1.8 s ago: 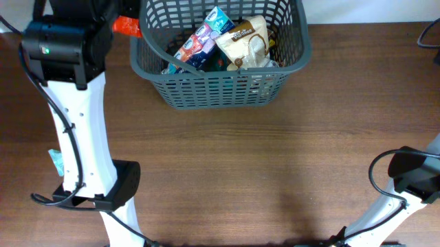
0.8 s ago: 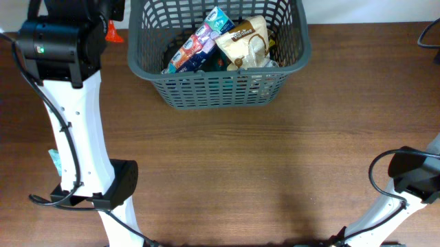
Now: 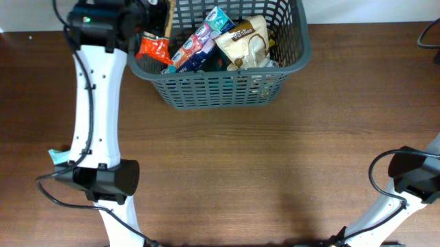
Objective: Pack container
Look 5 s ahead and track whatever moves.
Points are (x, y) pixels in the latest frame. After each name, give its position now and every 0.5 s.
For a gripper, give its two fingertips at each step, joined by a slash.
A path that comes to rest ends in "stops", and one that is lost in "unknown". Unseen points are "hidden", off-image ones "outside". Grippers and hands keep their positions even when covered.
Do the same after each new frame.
orange spaghetti packet: (162, 22) (205, 33) (206, 51) (207, 59) stops
robot's left gripper: (162, 8)/(164, 9) (197, 36)/(198, 36) (194, 57)/(203, 61) (187, 49)/(209, 60) outside (52, 13)/(87, 7) (18, 57)/(42, 39) (21, 111)/(31, 93) (62, 135)/(67, 113) (87, 151)/(88, 131) (81, 159)/(80, 140)

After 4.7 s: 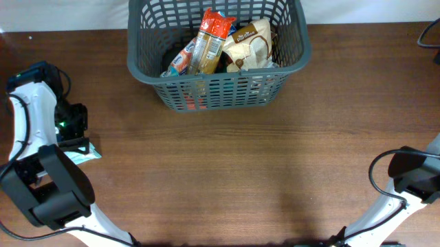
light teal snack packet: (74, 155) (74, 155) (74, 155) (74, 155) (74, 155) (75, 158) (75, 150) (85, 75) (126, 5) (185, 9) (199, 22)
robot's left gripper: (87, 152)/(86, 132) (78, 160)/(77, 140) (78, 175)/(77, 156) (68, 169)/(69, 149) (72, 169)/(72, 149) (80, 173)/(80, 156) (81, 163)/(82, 162) (75, 64)/(75, 63) outside outside (197, 25)/(198, 25)

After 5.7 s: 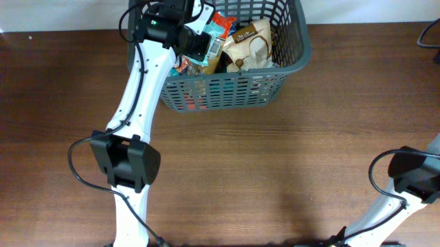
light teal snack packet: (205, 45) (203, 56) (176, 77) (173, 81) stops
robot's left gripper: (199, 44)/(199, 45) (194, 46)/(203, 50) (189, 38)/(207, 45) outside outside outside/(39, 19) outside/(22, 54) outside/(10, 96) outside/(13, 106) stops

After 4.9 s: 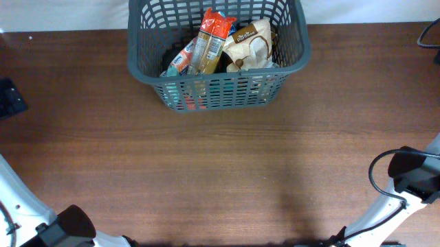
robot's right gripper: outside outside (410, 61)/outside (407, 107)/outside (423, 84)/outside (377, 89)/(431, 93) (350, 118)/(392, 120) (342, 128)/(383, 129) (335, 134)/(374, 134) (330, 139)/(368, 138) (324, 142)/(360, 142)

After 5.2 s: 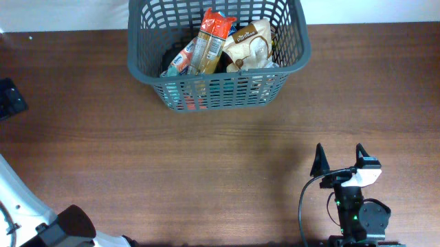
robot's left gripper: outside/(15, 105) outside/(15, 105) outside/(15, 105) outside/(15, 105) outside/(15, 100) (66, 6)/(122, 11) (107, 93)/(153, 99) (100, 136)/(141, 134) (97, 145)/(138, 140) (97, 151)/(136, 145) (109, 155)/(146, 151)

